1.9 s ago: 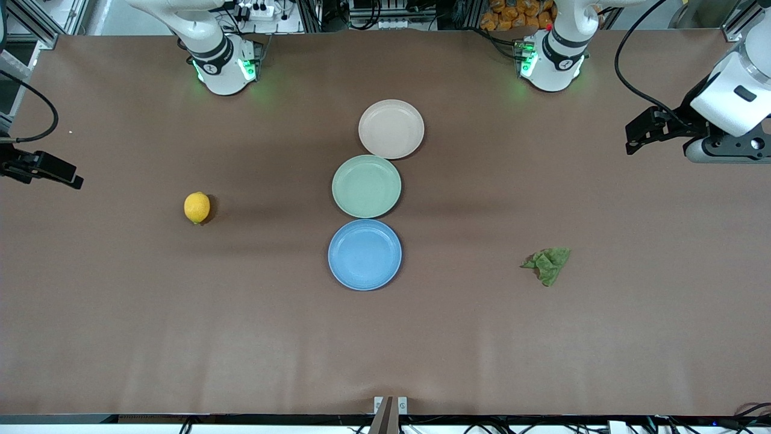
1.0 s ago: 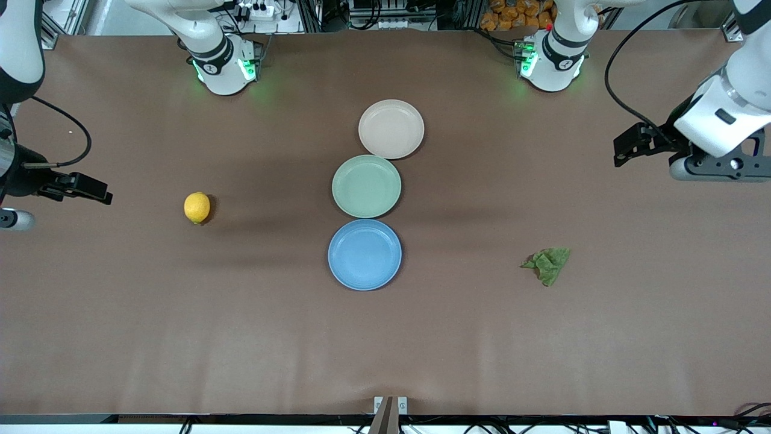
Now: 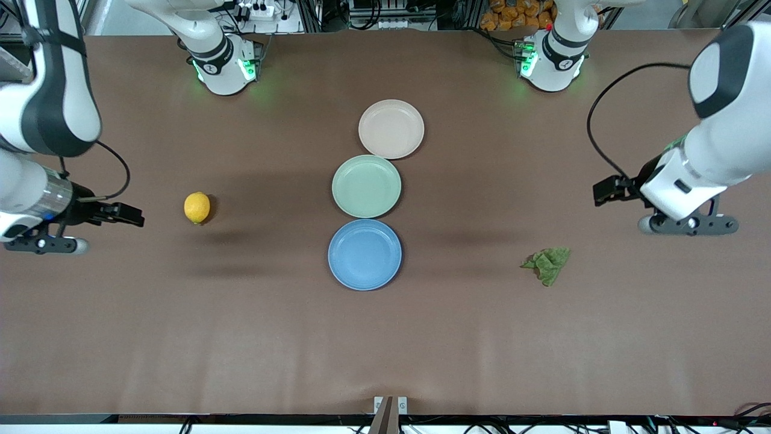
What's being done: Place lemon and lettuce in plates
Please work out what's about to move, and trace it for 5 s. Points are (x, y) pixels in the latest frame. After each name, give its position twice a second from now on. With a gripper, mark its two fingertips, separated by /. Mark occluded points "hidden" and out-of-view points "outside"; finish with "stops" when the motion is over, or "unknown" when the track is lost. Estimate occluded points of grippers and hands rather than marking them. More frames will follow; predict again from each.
yellow lemon: (198, 207) (198, 207) (198, 207) (198, 207) (198, 209) (198, 210) (187, 217) (189, 227) (250, 237) (308, 244) (344, 250)
robot's left gripper: (597, 202)/(643, 203) (575, 232)/(617, 234) (565, 245)/(605, 248) (551, 258)/(587, 262) (543, 259)/(577, 266) (533, 260)/(564, 269) (527, 259)/(558, 269) (530, 260)/(555, 268) (541, 267)/(545, 268) (549, 275)/(551, 275) (545, 274)/(546, 274)
robot's right gripper: (101, 220)/(140, 222) (135, 222)/(170, 222) (170, 221)/(202, 220) (182, 213)/(212, 212) (185, 208)/(215, 207) (192, 208)/(212, 208) (185, 213)/(205, 213) (168, 225)/(191, 223) (248, 234)/(271, 231) (310, 245)/(332, 247) (339, 246)/(359, 249)

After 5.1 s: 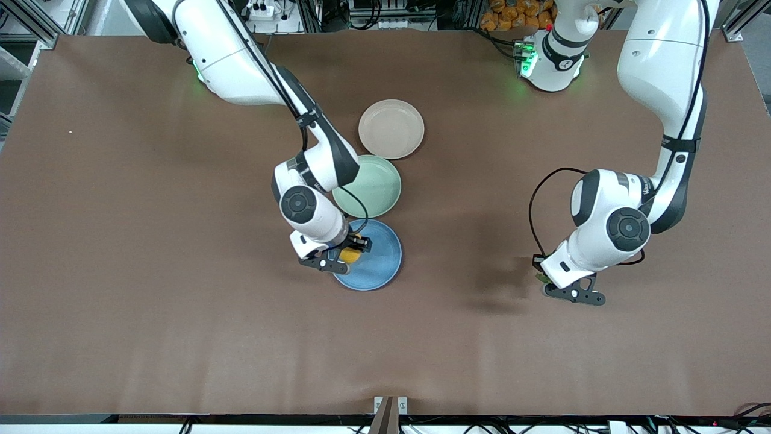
green lettuce leaf: (554, 275) (552, 271) (519, 239) hidden hidden hidden hidden hidden (387, 134) stops
robot's left gripper: (545, 274)/(546, 274) (541, 268)/(542, 269) (508, 233)/(509, 233) (443, 176)/(444, 176) (409, 137)/(410, 137) (395, 114)/(396, 114) (386, 115)/(390, 114) (376, 126)/(399, 123) (401, 191)/(432, 178) (460, 232)/(493, 222) (510, 247)/(547, 242)
robot's right gripper: (342, 245)/(362, 249) (348, 247)/(374, 253) (331, 243)/(363, 250) (245, 242)/(280, 246) (180, 244)/(218, 243) (114, 240)/(153, 236) (80, 216)/(126, 211) (72, 175)/(118, 170) (70, 173)/(117, 168) (64, 168)/(112, 164) (62, 169)/(110, 165)

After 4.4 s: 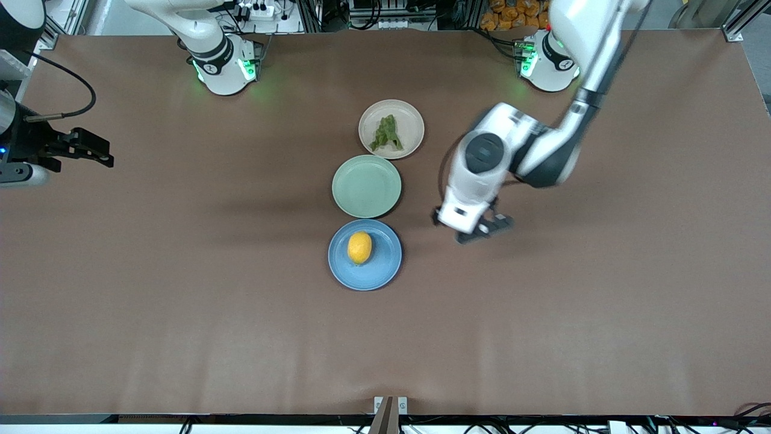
robot's left gripper: (445, 224)/(478, 213) (499, 247)/(534, 241) (553, 217)/(592, 218) (611, 190)/(657, 191) (632, 166)/(682, 167) (638, 146)/(690, 147) (633, 153)/(683, 154) (640, 156)/(693, 159) (649, 155)/(703, 158) (651, 154)/(706, 157) (655, 152)/(710, 154)
robot's right gripper: (62, 167)/(111, 163) (62, 169)/(110, 165) (59, 170)/(106, 168) (55, 167)/(103, 165) (51, 157)/(97, 156) (46, 156)/(94, 155) (46, 156)/(93, 155) (57, 161)/(105, 159) (49, 158)/(97, 158) (62, 160)/(109, 157) (75, 164)/(121, 160)

